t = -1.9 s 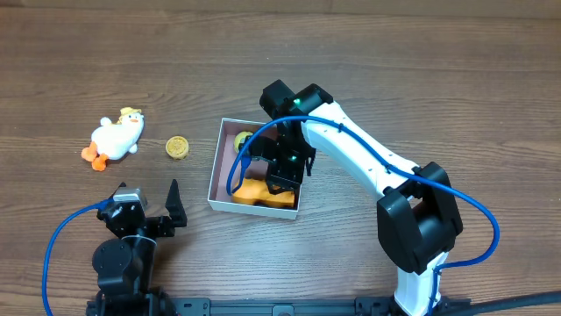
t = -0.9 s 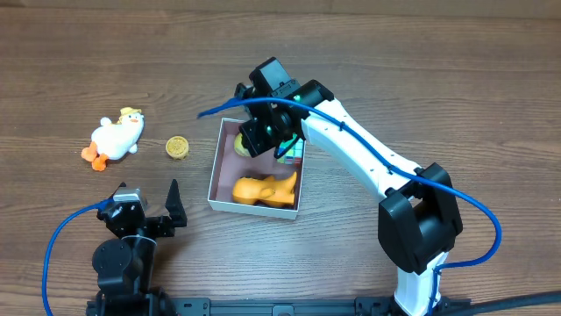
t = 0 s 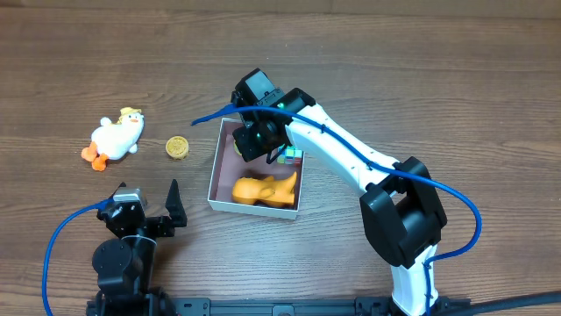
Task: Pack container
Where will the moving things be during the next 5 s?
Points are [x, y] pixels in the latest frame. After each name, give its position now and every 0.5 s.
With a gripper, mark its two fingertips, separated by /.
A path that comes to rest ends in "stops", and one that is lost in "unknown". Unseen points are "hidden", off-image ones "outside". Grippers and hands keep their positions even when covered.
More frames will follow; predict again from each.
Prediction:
robot's right gripper: [245, 151]/[245, 151] [244, 150]/[244, 150] [242, 156]/[242, 156] [245, 157]/[245, 157] [252, 157]/[252, 157] [260, 153]/[260, 153] [241, 132]/[241, 132] [238, 142]/[238, 142] [246, 143]/[246, 143] [265, 146]/[265, 146] [288, 142]/[288, 142]

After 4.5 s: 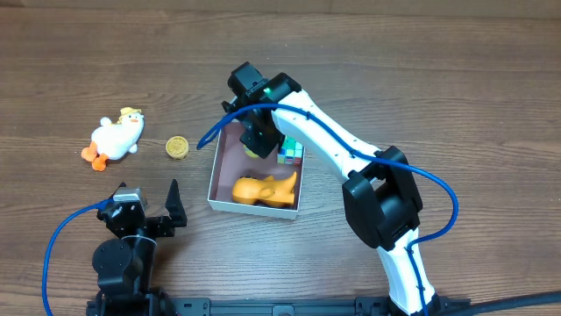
small Rubik's cube: [291, 150] [300, 151] [304, 152] hidden hidden hidden hidden [295, 154] stops
robot's left gripper: [128, 185]/[174, 181] [128, 185]/[174, 181] [128, 185]/[174, 181] [128, 185]/[174, 181] [128, 185]/[174, 182] [128, 185]/[174, 182] [128, 185]/[174, 182] [128, 185]/[174, 182] [132, 186]/[177, 182] [104, 176]/[156, 163] [142, 152]/[184, 139]
robot's right gripper: [265, 146]/[265, 146] [288, 142]/[288, 142] [262, 143]/[263, 143] [231, 170]/[231, 170] [214, 197]/[214, 197] [243, 157]/[243, 157] [259, 117]/[259, 117] [368, 80]/[378, 81] [357, 78]/[399, 83] stops

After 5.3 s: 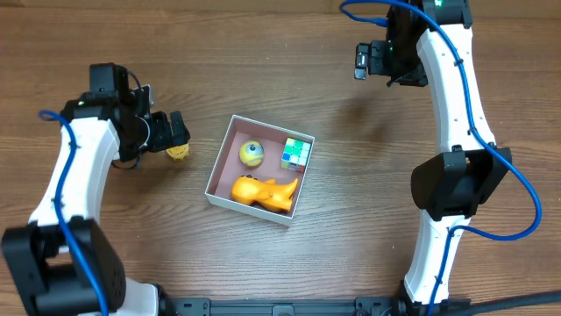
round yellow cookie toy: [177, 147] [177, 147] [177, 147] [182, 149] [180, 166] [176, 182] [175, 187] [175, 187] [175, 187] [175, 187] hidden
robot's left gripper: [150, 148]/[189, 135] [161, 137]/[200, 135] [168, 139]/[202, 143] [169, 144]/[200, 147] [174, 147]/[196, 148] [172, 117]/[193, 118] [160, 142]/[192, 142] [151, 170]/[187, 166] [159, 194]/[192, 189] [164, 188]/[198, 182] [160, 197]/[193, 190]

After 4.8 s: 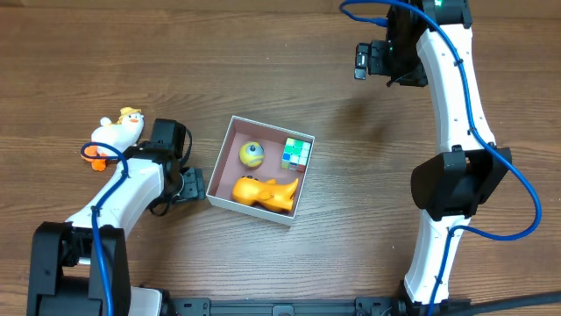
yellow-green eyeball ball: [252, 154] [252, 154] [252, 154] [252, 154] [252, 154] [252, 154] [252, 154] [248, 153] [242, 153] [237, 155] [231, 160]
small Rubik's cube: [295, 154] [295, 154] [295, 154] [295, 154] [295, 154] [295, 154] [295, 154] [293, 153] [289, 150] stops
round yellow cookie toy: hidden hidden [174, 190] [174, 189] [173, 174] hidden [242, 147] [240, 146] [236, 145] [234, 145] [232, 146]
robot's left gripper: [163, 199]/[196, 192] [159, 190]/[187, 184] [164, 190]/[183, 186] [164, 200]/[184, 196] [163, 145]/[184, 141] [207, 108]/[228, 107] [233, 135]/[253, 137] [225, 140]/[245, 141] [219, 137]/[239, 139] stops

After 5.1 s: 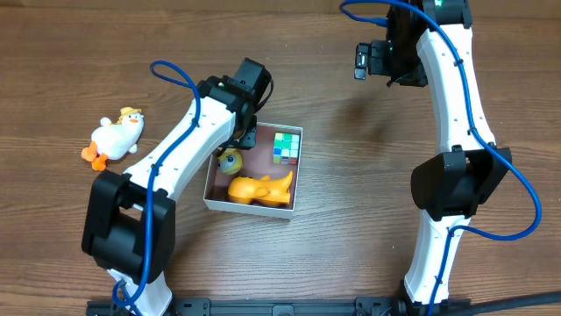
white box with pink interior: [253, 169] [253, 169] [253, 169] [253, 169] [254, 169] [258, 169] [265, 169] stops
orange toy animal: [259, 190] [259, 190] [259, 190] [259, 190] [260, 190] [265, 190] [272, 190] stops
yellow-green eyeball ball: [230, 162] [236, 157] [240, 155] [244, 155] [246, 155] hidden [254, 160] stops
robot's left gripper: [218, 139]/[238, 140] [222, 140]/[242, 141] [223, 126]/[242, 127] [215, 125]/[249, 127] [216, 136]/[251, 138] [219, 162]/[254, 167] [221, 159]/[257, 165] [214, 124]/[254, 128] [190, 134]/[226, 129] [100, 138]/[140, 124] [88, 140]/[130, 135]

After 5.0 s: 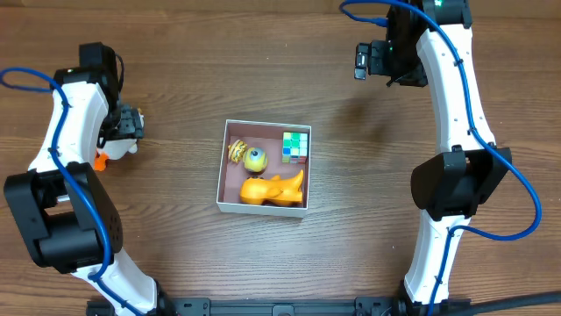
white plush duck with hat: [115, 139] [115, 139] [117, 141] [128, 127] [194, 126] [273, 130] [270, 148] [269, 154] [267, 165] [270, 172] [273, 176]
robot's left gripper: [88, 140]/[130, 135] [96, 134]/[130, 132] [118, 147]/[122, 147] [134, 145]/[138, 144] [179, 103]/[183, 103] [264, 130]/[266, 132] [259, 150]/[261, 152] [257, 156]/[259, 158] [260, 162]/[261, 164] [259, 181]/[260, 182] [247, 169]/[268, 190]

